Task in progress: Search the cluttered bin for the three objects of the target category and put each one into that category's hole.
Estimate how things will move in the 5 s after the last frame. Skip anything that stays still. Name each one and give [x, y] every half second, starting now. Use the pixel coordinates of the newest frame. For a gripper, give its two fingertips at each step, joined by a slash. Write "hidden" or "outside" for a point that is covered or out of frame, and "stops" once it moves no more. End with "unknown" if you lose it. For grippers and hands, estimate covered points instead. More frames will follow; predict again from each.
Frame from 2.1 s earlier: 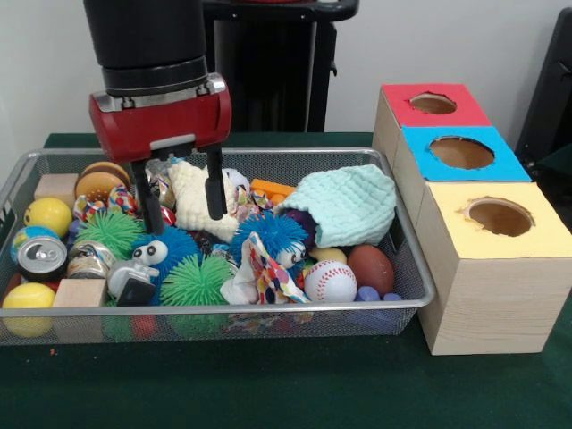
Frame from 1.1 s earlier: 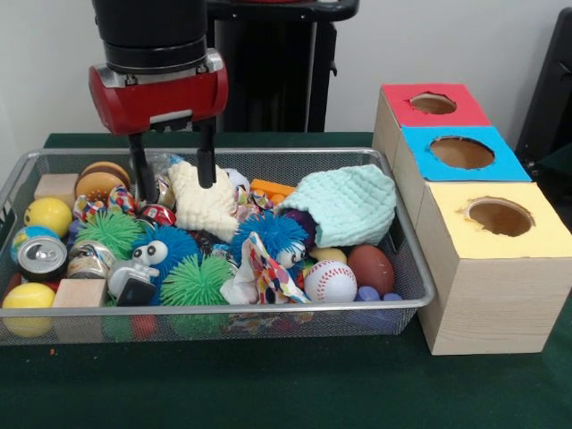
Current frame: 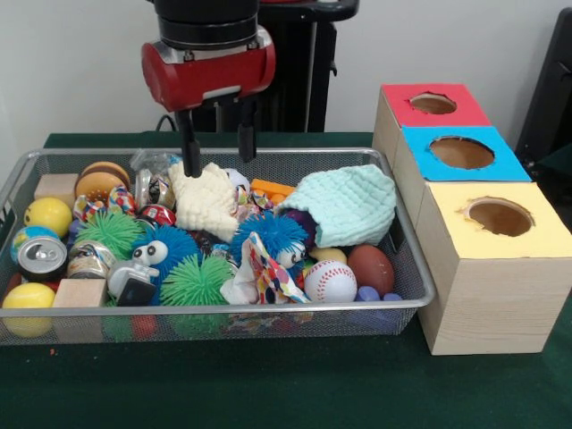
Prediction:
gripper: [237, 163]/[199, 175] [254, 164]/[218, 176] [298, 172]/[265, 186] [348, 171]/[319, 186] [355, 174]/[333, 185] [327, 187]/[327, 187] [343, 218]/[343, 218] [353, 235]/[353, 235] [340, 243]/[340, 243] [336, 265]/[336, 265] [338, 266]/[338, 266]

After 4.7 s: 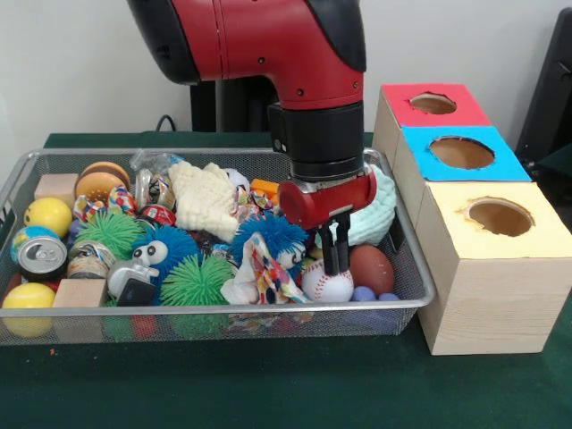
yellow plush chick: [328, 262] [333, 273] [327, 262] stops
white baseball: [328, 283] [325, 268] [333, 275] [327, 281] [327, 281] [327, 281] [327, 281] [327, 281] [327, 281] [325, 281] [322, 277]
gripper: [339, 272]/[339, 272] [335, 246]/[335, 246] [312, 175]/[312, 175] [296, 167]/[296, 167] [297, 166]/[297, 166] [333, 166]/[305, 175] [357, 169]/[326, 178] [371, 203]/[338, 211] [365, 245]/[334, 253] [345, 254]/[317, 262] [339, 248]/[312, 256]

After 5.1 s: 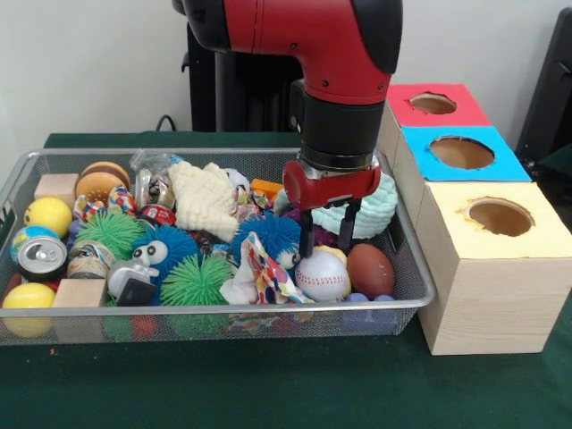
blue spiky ball with eyes: [269, 245] [269, 245] [271, 244] [285, 241] stops
gripper: [339, 248]/[311, 256] [337, 244]/[309, 252] [339, 240]/[311, 247] [343, 241]/[315, 249] [342, 244]/[315, 252] [340, 249]/[314, 256] [323, 253]/[323, 253] [328, 248]/[328, 248] [348, 174]/[348, 174] [363, 112]/[363, 112] [361, 154]/[332, 161]

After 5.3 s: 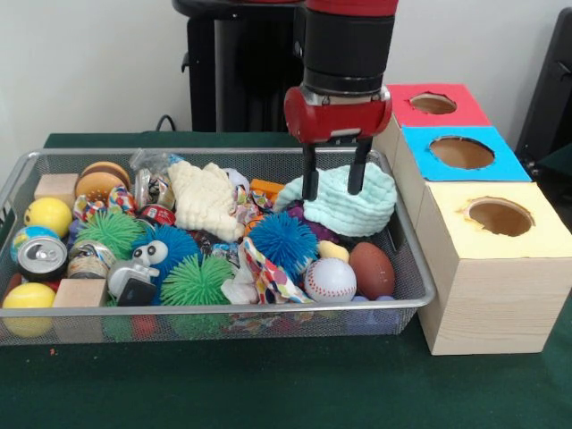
mint green cloth: [343, 198] [343, 198] [343, 198] [343, 202] [344, 205] [346, 209] [345, 211] [343, 212] [345, 209] stops
gripper: [347, 192]/[315, 198] [347, 206]/[316, 213] [351, 208]/[322, 215] [352, 215]/[324, 222] [353, 224]/[326, 232] [359, 229]/[333, 237] [360, 237]/[335, 245] [353, 248]/[329, 256] [354, 225]/[330, 233] [344, 177]/[318, 184] [330, 216]/[301, 222]

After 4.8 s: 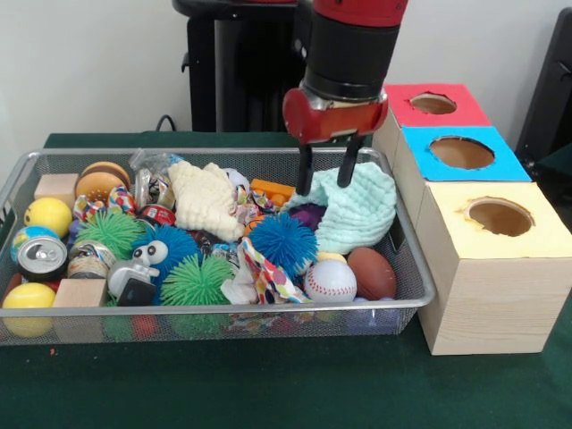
yellow plush chick: [331, 264] [331, 264] [331, 264] [332, 265] [332, 265] hidden hidden [336, 275] [339, 261] [356, 201] [383, 132]
gripper: [337, 186]/[309, 193] [328, 248]/[299, 255] [335, 257]/[308, 265] [354, 247]/[327, 256] [352, 248]/[326, 258] [352, 261]/[327, 271] [350, 264]/[326, 273] [336, 268]/[335, 268] [338, 263]/[338, 263] [361, 178]/[361, 178] [384, 113]/[384, 113]

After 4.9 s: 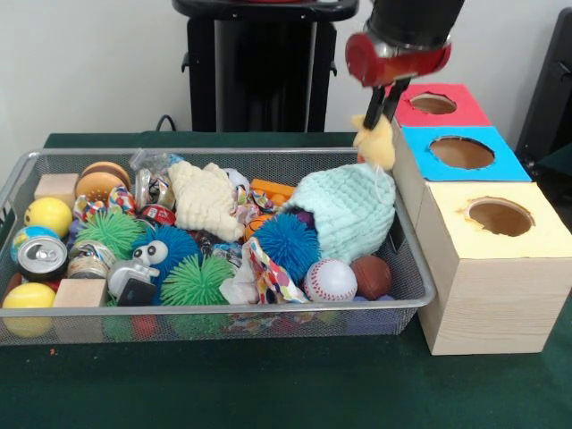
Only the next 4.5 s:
yellow plush chick: [374, 142] [402, 110] [437, 89] [435, 69] [422, 70] [348, 108] hidden hidden hidden hidden
gripper: [375, 129]/[375, 129] [398, 101]/[398, 101] [436, 81]/[436, 81] [448, 57]/[448, 57] [430, 49]/[429, 49] [427, 61]/[406, 67] [427, 64]/[406, 69] [427, 64]/[407, 69] [426, 64]/[406, 69] [422, 66]/[401, 70]

